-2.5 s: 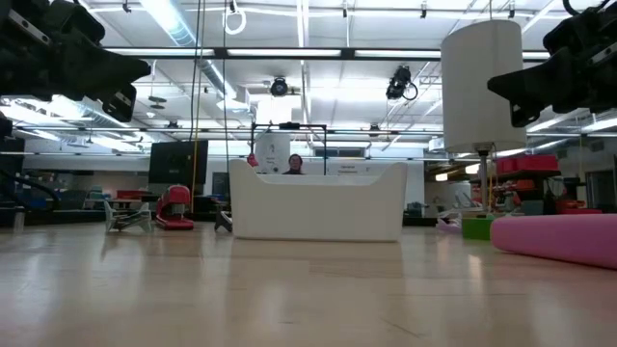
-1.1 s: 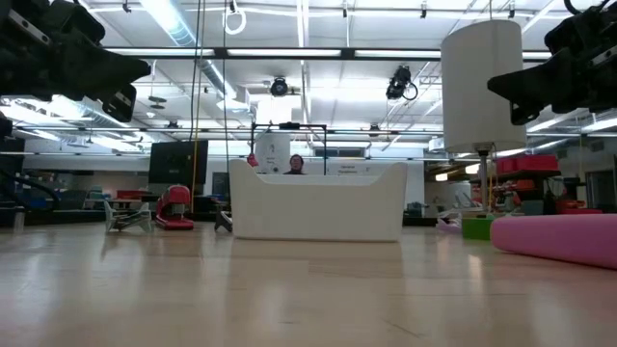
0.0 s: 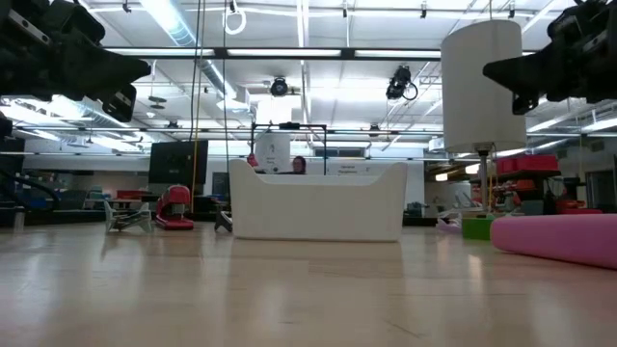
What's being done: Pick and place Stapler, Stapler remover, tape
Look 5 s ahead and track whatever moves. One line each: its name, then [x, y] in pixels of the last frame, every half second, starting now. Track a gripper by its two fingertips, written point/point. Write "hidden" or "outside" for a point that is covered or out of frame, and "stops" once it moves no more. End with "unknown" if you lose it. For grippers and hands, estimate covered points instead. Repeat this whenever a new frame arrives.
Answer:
robot's right gripper: [487, 66]/[486, 68] [483, 22]/[482, 25] outside outside outside outside [410, 41]/[410, 42] [403, 57]/[403, 58] [401, 77]/[401, 78] [419, 114]/[420, 115] [445, 163]/[446, 163]

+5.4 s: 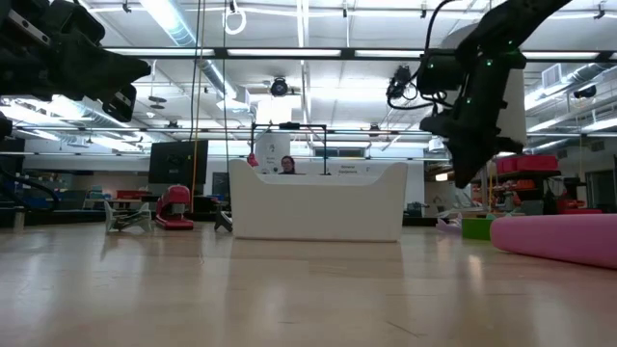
purple staple remover: [450, 227] [450, 227] [450, 227] [450, 227] [450, 227] [450, 227] [450, 227] [456, 225] [453, 221] [430, 200] [400, 152]
robot's right gripper: [457, 189]/[458, 190] [456, 198]/[467, 199] [444, 209]/[463, 211] [447, 218]/[463, 221] [448, 219]/[462, 222] [450, 219]/[460, 221] [449, 220]/[461, 222] [460, 229]/[468, 230] [453, 227]/[459, 229] [421, 205]/[425, 206] [393, 156]/[397, 158]

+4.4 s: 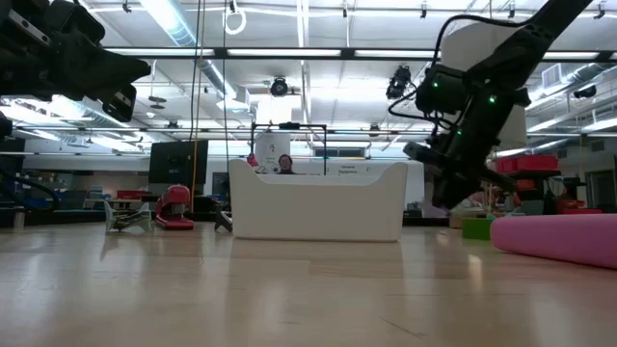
purple staple remover: [436, 208] [408, 165] [370, 103] [355, 66] [343, 66] [333, 124] [330, 172] hidden hidden hidden hidden
robot's right gripper: [430, 213]/[434, 214] [399, 167]/[403, 169] [360, 107]/[363, 111] [342, 53]/[342, 59] [333, 63]/[333, 68] [315, 134]/[316, 138] [317, 176]/[319, 180] [312, 170]/[321, 185] [325, 130]/[333, 147] [380, 117]/[384, 133] [436, 145]/[439, 157]

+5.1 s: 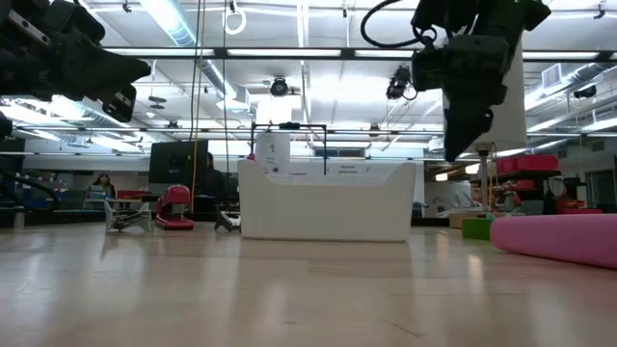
green tape roll: [508, 229] [508, 229] [508, 229] [507, 229] [506, 229] [505, 229] [511, 228] [505, 195] [465, 150] [402, 122] [346, 107]
robot's right gripper: [447, 150]/[448, 161] [476, 180]/[482, 186] [497, 218]/[504, 218] [490, 226]/[496, 226] [493, 241]/[498, 238] [495, 241]/[499, 239] [498, 240]/[501, 239] [499, 202]/[502, 202] [447, 142]/[449, 145] [388, 114]/[390, 119] [324, 84]/[327, 89]

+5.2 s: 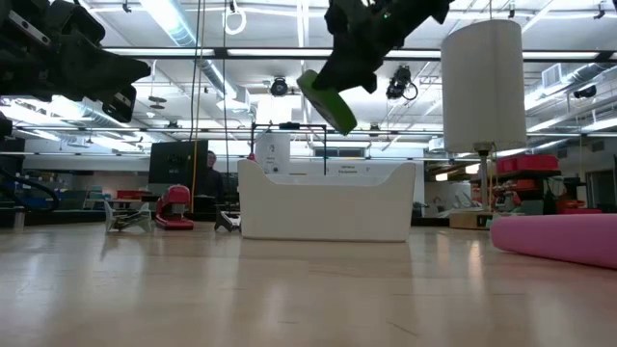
green tape roll: [327, 102] [328, 155] hidden hidden hidden hidden hidden hidden hidden hidden hidden
robot's right gripper: [313, 88]/[315, 94] [313, 154]/[316, 157] [320, 164]/[325, 168] [316, 161]/[328, 170] [332, 142]/[342, 153] [370, 119]/[379, 134] [432, 166]/[447, 177] [475, 180]/[498, 188] [502, 207]/[530, 211] [500, 220]/[528, 223] [497, 231]/[524, 233]

